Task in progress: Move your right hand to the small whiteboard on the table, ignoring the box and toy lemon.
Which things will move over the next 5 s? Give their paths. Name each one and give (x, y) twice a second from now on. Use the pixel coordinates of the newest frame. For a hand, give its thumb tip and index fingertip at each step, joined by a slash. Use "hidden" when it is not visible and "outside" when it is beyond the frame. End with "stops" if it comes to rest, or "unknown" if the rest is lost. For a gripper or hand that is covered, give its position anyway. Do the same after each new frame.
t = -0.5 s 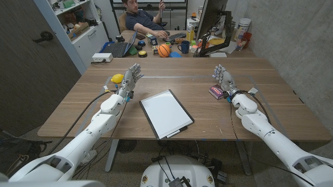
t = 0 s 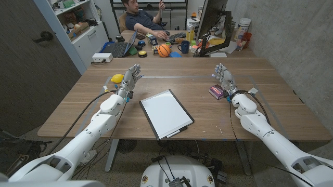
right robot hand: (212, 75)/(216, 65) (211, 65)/(217, 55) (210, 55)/(217, 45) (208, 50)/(210, 37) (199, 41)/(202, 35) (190, 46)/(191, 37) (180, 55)/(180, 44) (170, 67)/(169, 53) (162, 78)/(160, 64) (157, 88)/(153, 75) (155, 96)/(149, 84)
human hand on the left: (167, 34)/(167, 38) (166, 28)/(166, 31) (164, 21)/(166, 23) (143, 7)/(145, 8) (133, 10)/(137, 10) (132, 9)/(136, 8) (132, 9)/(135, 8) (131, 9)/(134, 8) (131, 8)/(134, 7) (131, 8)/(134, 7) (157, 13)/(160, 14)

